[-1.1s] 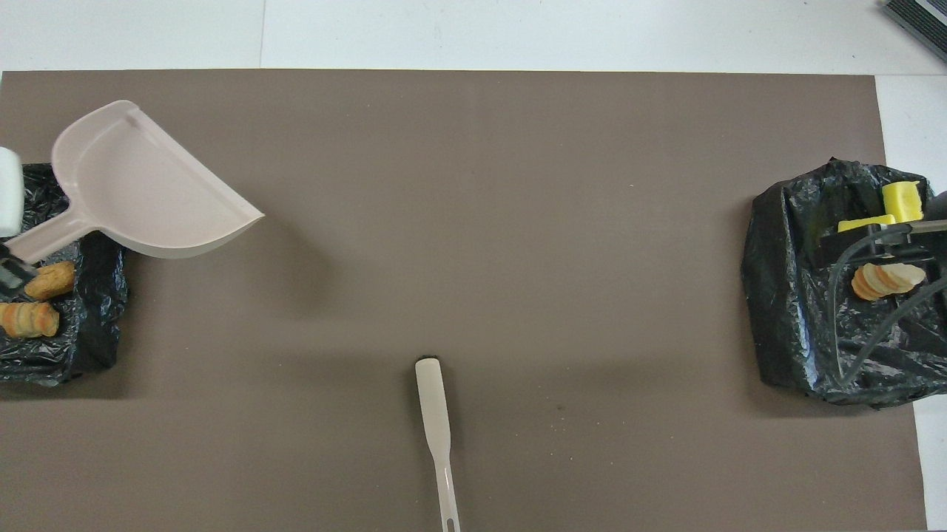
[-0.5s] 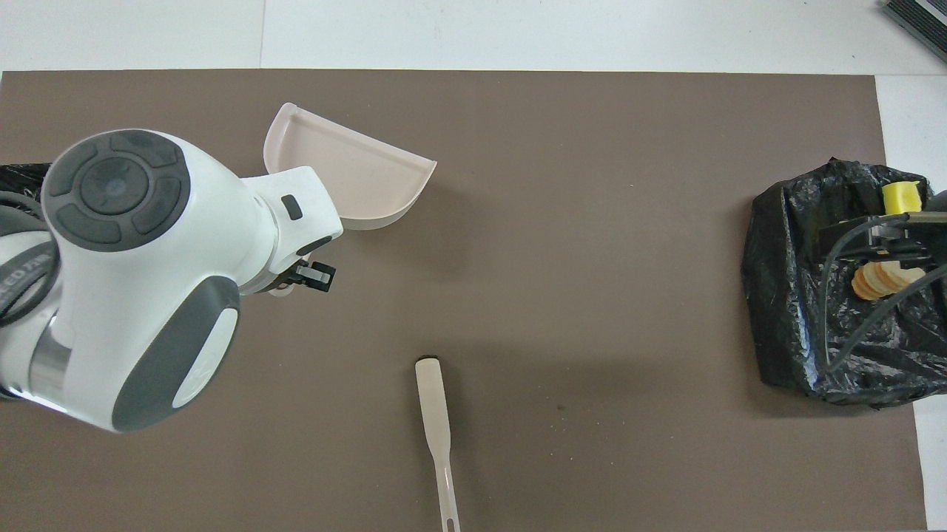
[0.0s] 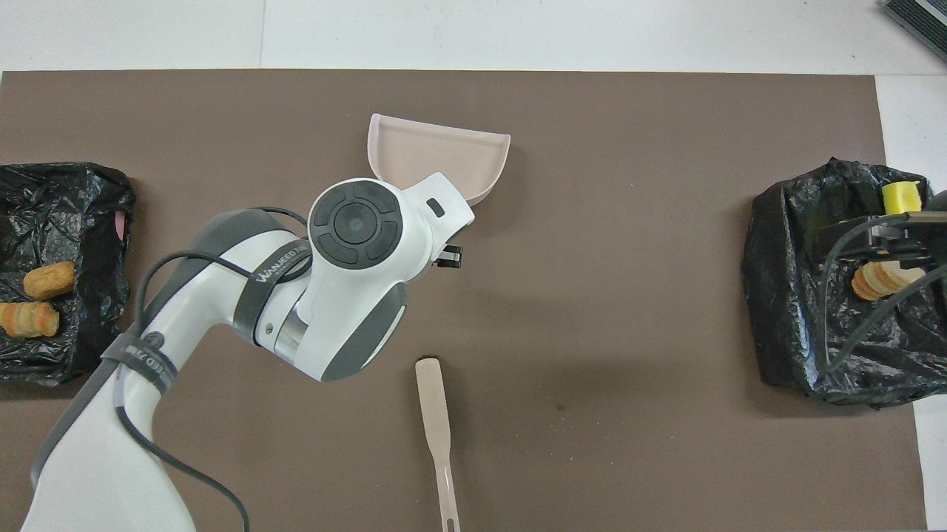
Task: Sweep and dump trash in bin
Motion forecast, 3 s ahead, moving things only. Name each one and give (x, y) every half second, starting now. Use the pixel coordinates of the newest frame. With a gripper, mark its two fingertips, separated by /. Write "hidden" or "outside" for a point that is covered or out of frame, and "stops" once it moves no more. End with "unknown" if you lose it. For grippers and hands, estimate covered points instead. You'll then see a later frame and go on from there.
pale pink dustpan: (435, 168) (463, 188) (468, 199) stops
robot's left gripper: (426, 255)/(405, 253) (460, 272)/(440, 271) (468, 291)/(443, 289) (422, 254)/(361, 258) (240, 233)/(165, 243) (143, 252)/(63, 255) (66, 267)/outside

